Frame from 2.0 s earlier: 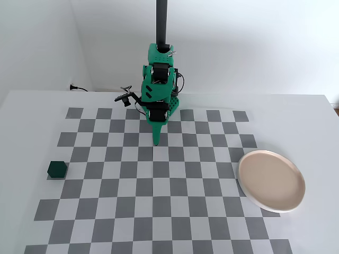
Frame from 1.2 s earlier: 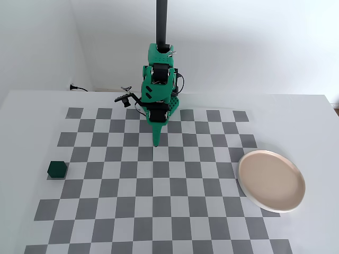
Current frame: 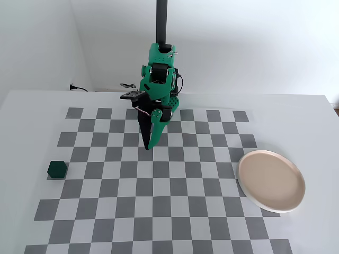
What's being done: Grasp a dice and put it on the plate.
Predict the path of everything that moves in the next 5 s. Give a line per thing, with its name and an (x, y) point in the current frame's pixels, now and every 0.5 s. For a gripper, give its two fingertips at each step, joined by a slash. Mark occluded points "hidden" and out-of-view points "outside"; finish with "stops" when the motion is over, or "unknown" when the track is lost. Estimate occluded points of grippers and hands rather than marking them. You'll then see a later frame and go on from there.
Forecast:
gripper: (148, 150)/(148, 150) (152, 153)/(159, 154) (147, 158)/(166, 160) (145, 167)/(175, 170) (104, 178)/(135, 188) (57, 163)/(80, 182) (37, 151)/(48, 173) (43, 155)/(54, 177) (49, 166)/(62, 187) (39, 163)/(49, 186) (46, 166)/(59, 188)

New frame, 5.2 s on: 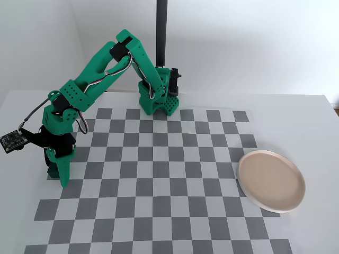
dark green cube: (57, 169) (57, 170) (58, 171) (58, 172) (58, 174) (58, 175) (58, 179) (57, 183) (66, 188) (115, 170) (176, 141)
gripper: (49, 166)/(61, 189) (51, 168)/(66, 188) (55, 169)/(70, 188) (56, 169)/(68, 184) (58, 172)/(68, 183) (58, 172)/(66, 181) (59, 173)/(66, 181) (60, 178)/(66, 186) (60, 188)/(68, 195) (104, 181)/(116, 186) (170, 144)/(184, 143)

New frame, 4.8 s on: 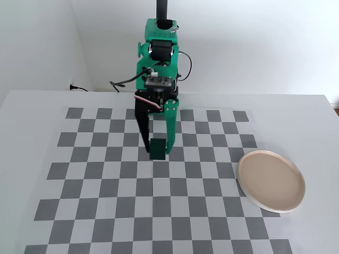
dark green cube: (158, 149) (200, 131) (226, 129) (255, 136) (282, 155) (291, 173) (286, 184) (293, 194) stops
gripper: (148, 156)/(162, 157) (195, 136)/(207, 134) (220, 134)/(230, 129) (247, 141)/(256, 136) (274, 161)/(283, 155) (282, 177)/(291, 171) (282, 176)/(295, 166) (274, 178)/(291, 168) (272, 160)/(281, 156) (262, 129)/(262, 129) (248, 102)/(248, 102)

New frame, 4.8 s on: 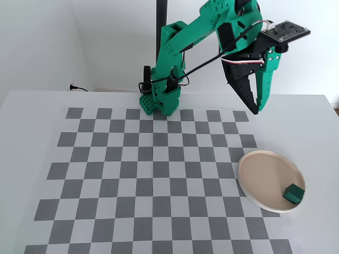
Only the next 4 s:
gripper: (257, 114)/(257, 114) (225, 95)/(225, 95) (194, 108)/(194, 108) (179, 125)/(179, 125) (172, 135)/(172, 135) (161, 139)/(161, 139) (154, 146)/(154, 146) (156, 148)/(156, 148) (154, 148)/(154, 148)

